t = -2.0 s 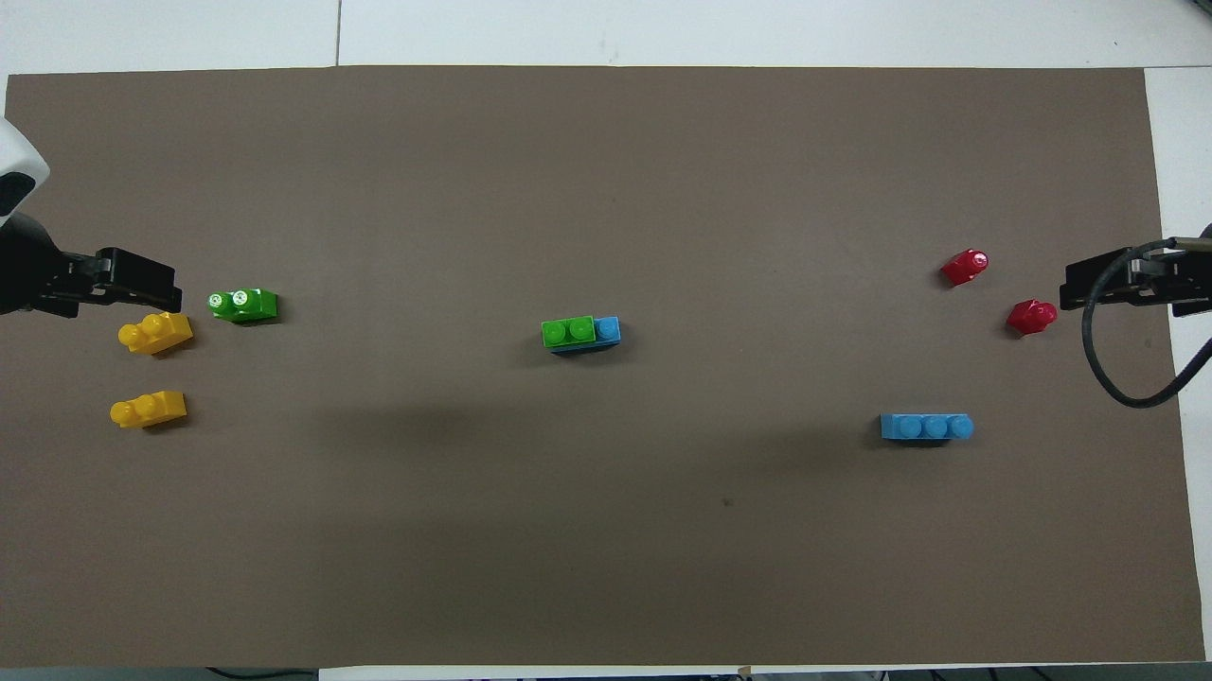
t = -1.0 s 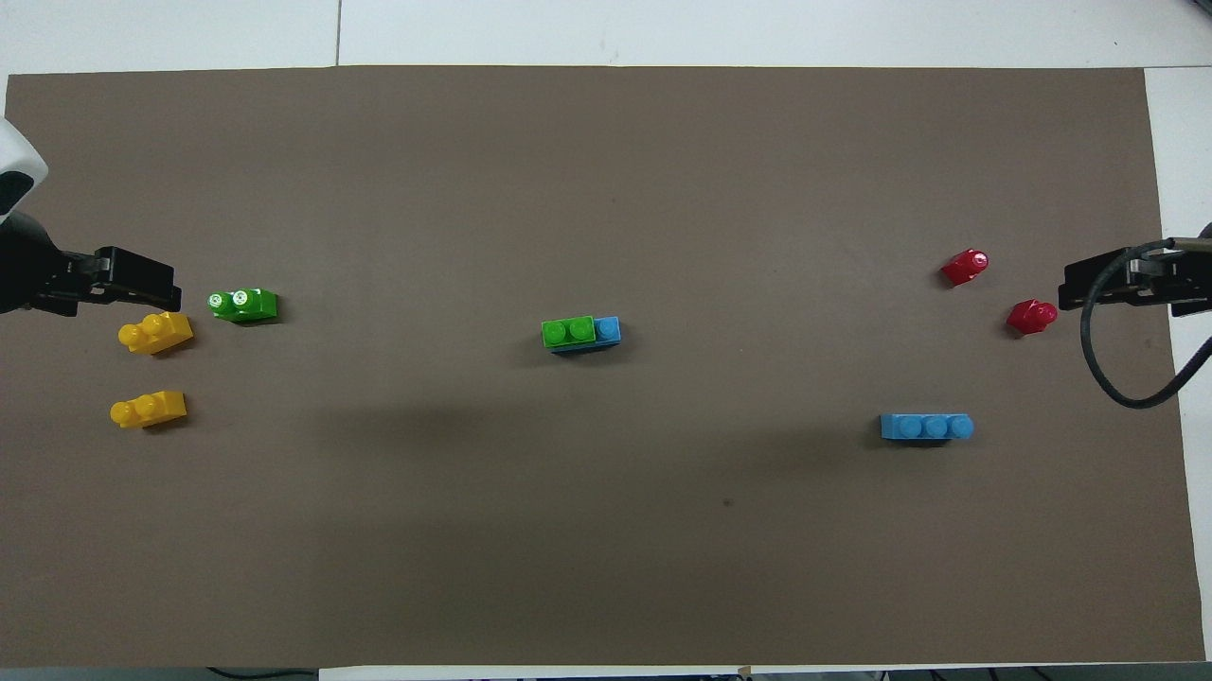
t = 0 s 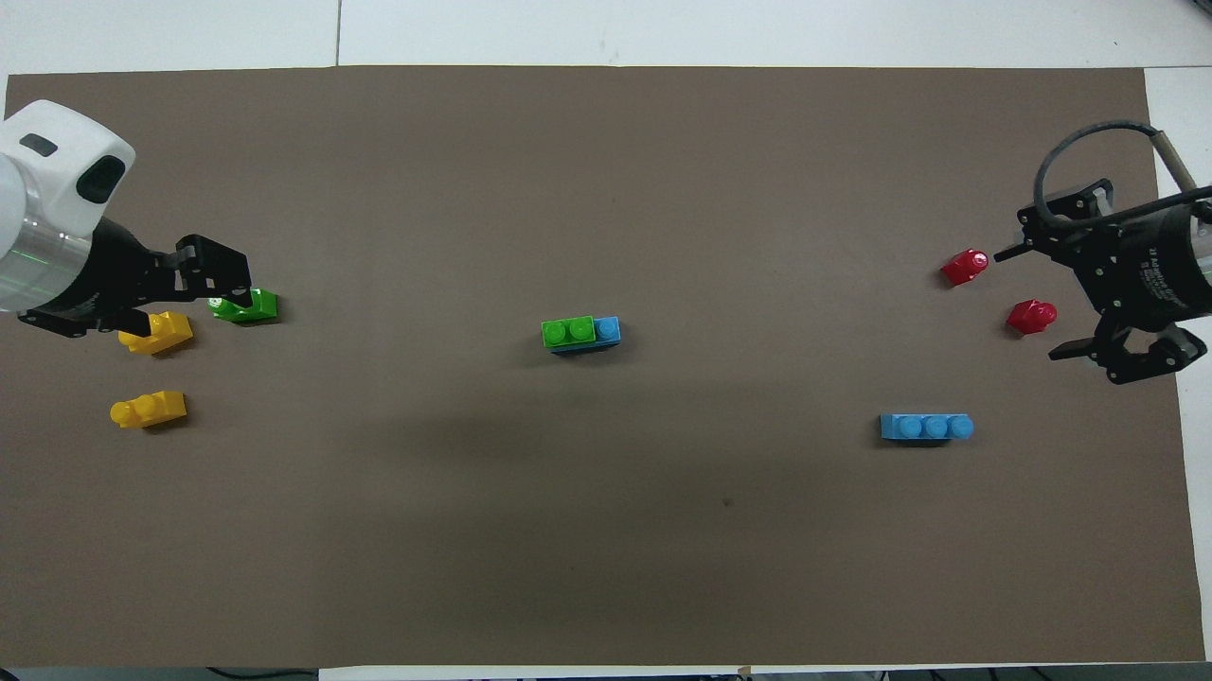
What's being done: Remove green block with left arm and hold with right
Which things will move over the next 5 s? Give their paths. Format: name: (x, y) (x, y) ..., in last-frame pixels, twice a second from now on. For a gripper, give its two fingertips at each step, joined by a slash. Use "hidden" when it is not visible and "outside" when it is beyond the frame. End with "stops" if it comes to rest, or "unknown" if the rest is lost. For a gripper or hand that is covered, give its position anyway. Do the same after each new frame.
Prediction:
robot's left gripper: (243, 295)/(148, 324) (281, 269)/(210, 332) (306, 285)/(252, 360) (306, 275)/(271, 359) (374, 261)/(357, 346) (475, 257)/(470, 337) (560, 280)/(570, 355) (552, 274)/(566, 346) (538, 270)/(555, 340) (540, 279)/(557, 347) (551, 290)/(566, 358)
robot's right gripper: (1050, 347)/(1000, 258) (928, 356)/(900, 272) (818, 340)/(806, 259) (729, 340)/(724, 264) (673, 350)/(669, 276) (641, 356)/(639, 288) (632, 356)/(630, 289) (616, 357)/(615, 291) (607, 361)/(606, 296) (604, 341)/(604, 314) (602, 339)/(602, 315)

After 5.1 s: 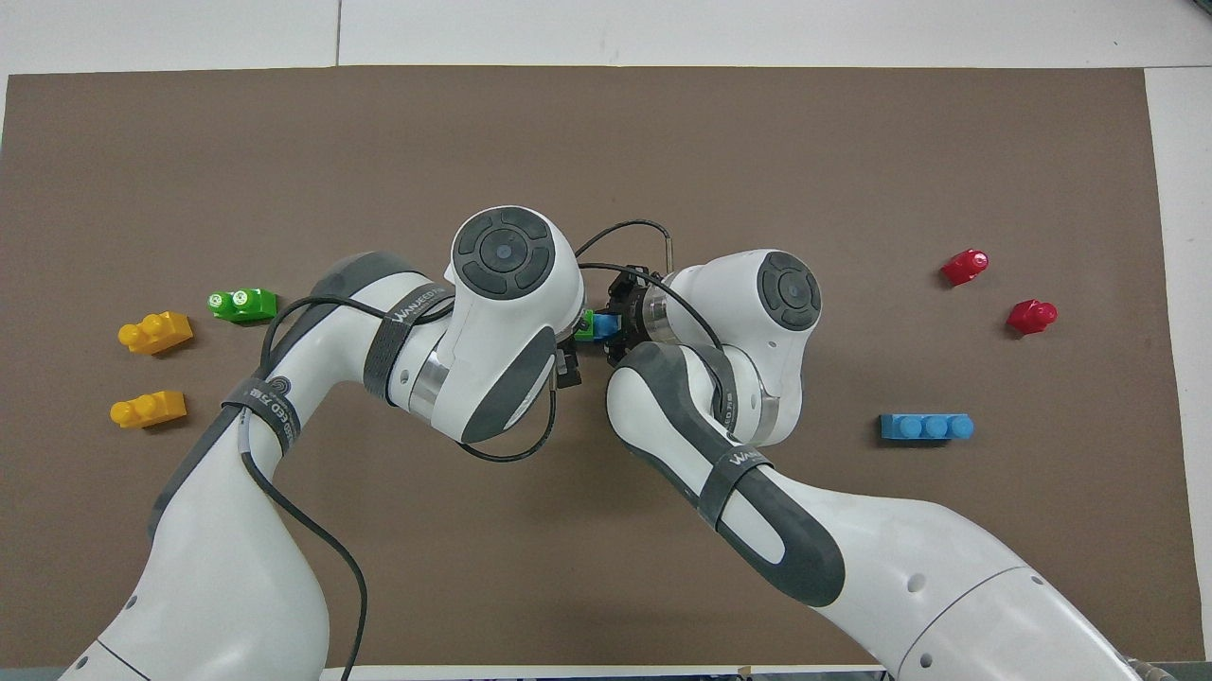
green block: (570, 325) (570, 323) (581, 316) (581, 318) (580, 320) (555, 319) (480, 340) (371, 389) (246, 420) (253, 426) (235, 421)
long blue block: (583, 329) (583, 327) (595, 320) (595, 322) (592, 322) (591, 314) (623, 284) (695, 235) (820, 256) (866, 279) (877, 302)
robot's left gripper: (551, 290)/(566, 358) (551, 292)/(568, 359) (554, 298)/(569, 360) (567, 299)/(582, 359) (563, 306)/(568, 332) (549, 297)/(553, 325) (473, 309)/(463, 336) (378, 362)/(353, 381) (254, 400)/(226, 409) (262, 407)/(235, 413) (231, 404)/(205, 410)
robot's right gripper: (602, 338)/(602, 314) (602, 336)/(602, 312) (613, 329)/(614, 305) (612, 331)/(613, 307) (607, 334)/(607, 310) (612, 325)/(613, 302) (614, 297)/(615, 271) (713, 251)/(713, 225) (838, 272)/(834, 246) (881, 292)/(877, 266) (889, 318)/(886, 294)

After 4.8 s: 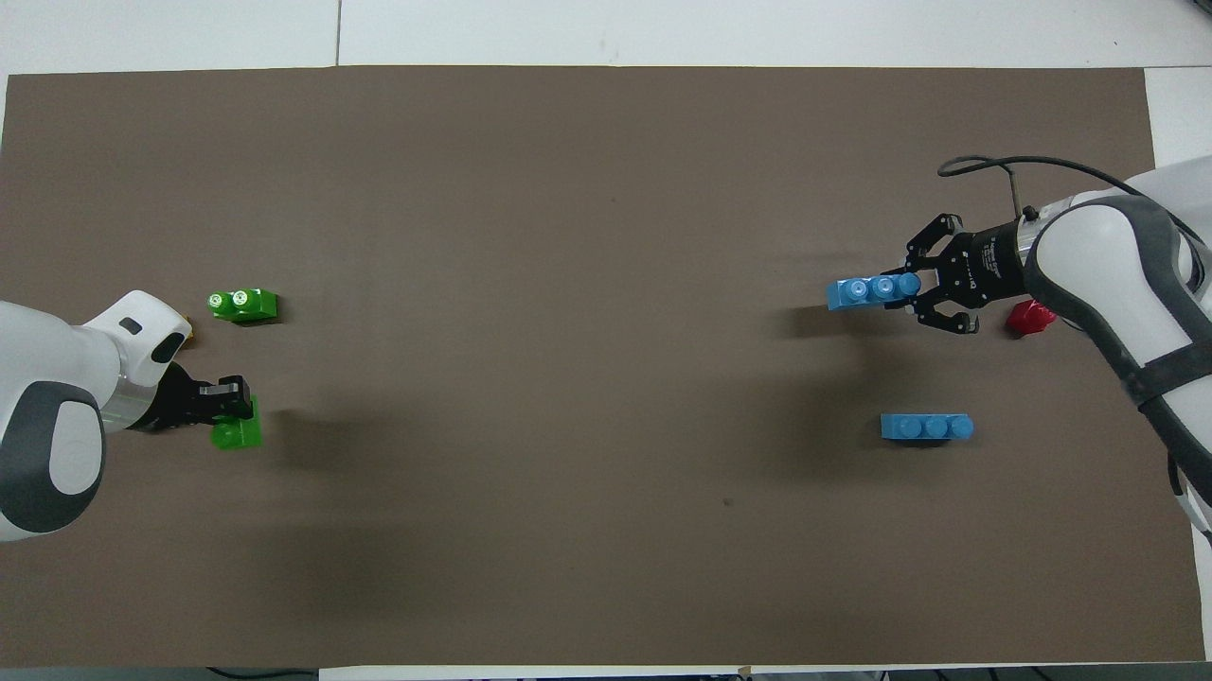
long blue block: (873, 291) (881, 314) (888, 323) stops
robot's left gripper: (247, 407)/(220, 414) (241, 401)/(215, 406) (258, 406)/(233, 411) (266, 407)/(228, 415) (240, 364)/(166, 378) (196, 330)/(113, 345) (157, 327)/(67, 344) (120, 315)/(26, 334) (139, 294)/(45, 310) (161, 298)/(68, 311) (168, 293)/(74, 305)
robot's right gripper: (888, 303)/(884, 278) (896, 327)/(893, 303) (904, 337)/(902, 313) (903, 338)/(901, 314) (906, 340)/(904, 302) (907, 339)/(904, 272) (940, 305)/(934, 229) (1016, 270)/(969, 202) (1075, 276)/(987, 252) (1098, 265)/(1004, 256) (1101, 266)/(1007, 256)

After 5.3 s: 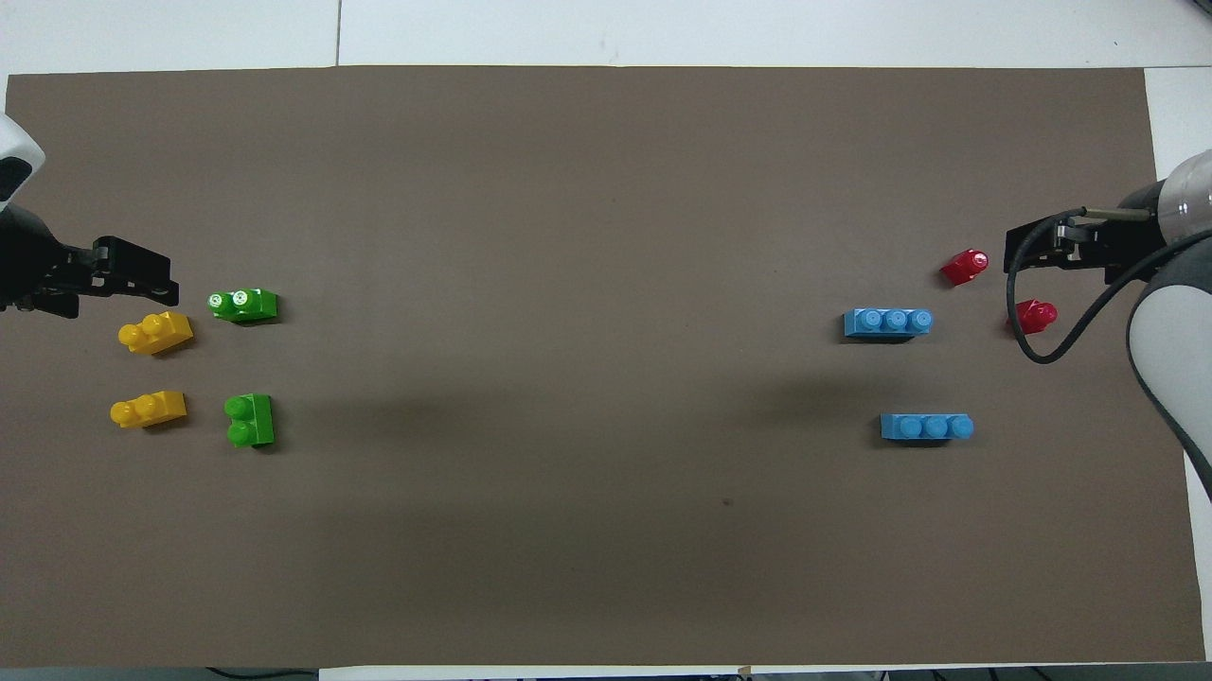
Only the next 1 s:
robot's left gripper: (166, 293)/(71, 305) (153, 282)/(55, 294) (143, 276)/(41, 287)
robot's right gripper: (1108, 271)/(1013, 261) (1145, 295)/(1041, 284) (1150, 297)/(1045, 286)

